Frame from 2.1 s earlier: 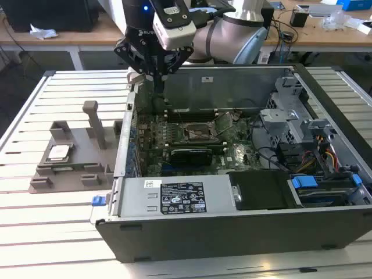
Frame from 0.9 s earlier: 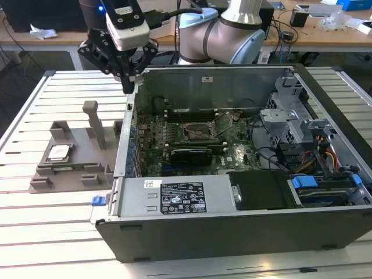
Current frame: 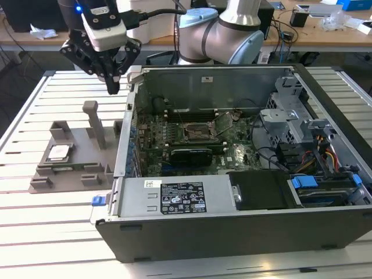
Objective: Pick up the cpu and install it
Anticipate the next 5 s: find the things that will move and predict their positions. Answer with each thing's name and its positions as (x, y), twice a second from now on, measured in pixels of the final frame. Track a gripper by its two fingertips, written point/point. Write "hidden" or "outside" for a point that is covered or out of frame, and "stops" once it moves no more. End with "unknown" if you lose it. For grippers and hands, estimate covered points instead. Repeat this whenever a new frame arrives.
gripper: (112, 92)/(112, 92) (100, 92)/(100, 92) (94, 92)/(93, 92) (84, 93)/(83, 93) (73, 93)/(72, 93) (61, 94)/(60, 94) (46, 95)/(46, 95) (34, 96)/(34, 96) (26, 96)/(26, 96) stops

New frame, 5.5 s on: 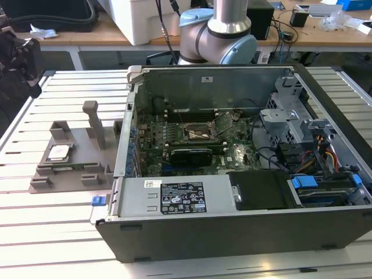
gripper: (36, 96)/(15, 95) (37, 97)/(12, 97) (39, 99)/(15, 99) (45, 102)/(22, 102) (49, 104)/(27, 104) (53, 107)/(32, 107) (52, 111)/(31, 112) (54, 116)/(33, 117) (57, 121)/(36, 122) (58, 125)/(38, 127) (60, 130)/(40, 131)

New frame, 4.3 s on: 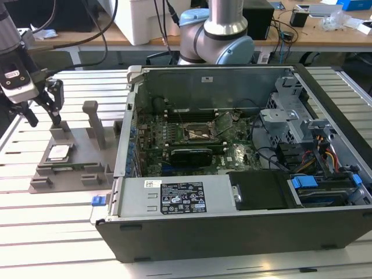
gripper: (57, 123)/(37, 125) (59, 128)/(39, 129) (61, 132)/(41, 133) (62, 135)/(43, 136) (64, 138)/(45, 140) (65, 142)/(46, 143) (66, 146)/(47, 147) (67, 149)/(49, 150) (68, 152)/(49, 153) stops

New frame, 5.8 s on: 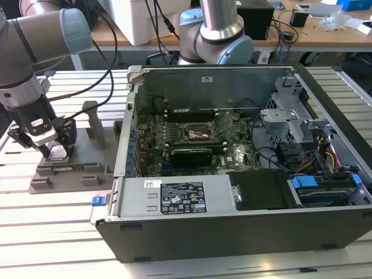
silver CPU chip: (58, 153) (58, 153) (57, 151) (53, 144) (47, 135) (42, 124) (39, 116) (32, 103) (27, 92) (27, 86) (42, 85)
gripper: (70, 153)/(49, 155) (69, 153)/(50, 155) (68, 151)/(49, 153) (64, 145)/(45, 146) (58, 133)/(38, 135) (55, 125)/(34, 127) (52, 115)/(30, 116) (45, 101)/(22, 103) (40, 91)/(16, 92) (38, 88)/(14, 89) (56, 88)/(32, 89)

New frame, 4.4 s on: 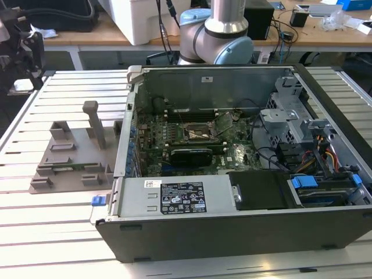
silver CPU chip: (23, 86) (40, 85) (56, 85) (74, 86) (89, 87) (107, 87) (124, 88) (142, 88) (162, 94) (180, 99) (194, 102)
gripper: (38, 88)/(14, 89) (51, 88)/(27, 89) (74, 88)/(51, 90) (88, 88)/(65, 90) (104, 88)/(82, 90) (118, 88)/(96, 90) (133, 88)/(111, 89) (156, 91)/(134, 92) (172, 96)/(151, 97) (189, 101)/(169, 102) (203, 104)/(184, 106)

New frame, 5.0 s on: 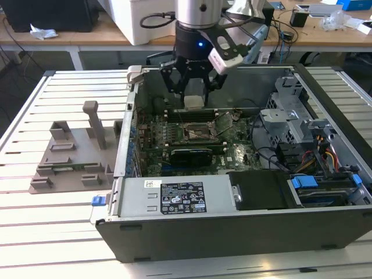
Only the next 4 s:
silver CPU chip: (194, 102) (197, 103) (199, 104) (201, 104) (204, 105) stops
gripper: (203, 104)/(184, 106) (211, 105)/(192, 106) (213, 107)/(195, 108) (213, 107)/(195, 108) (213, 107)/(195, 108) (214, 108)/(195, 107) (213, 109)/(195, 107) stops

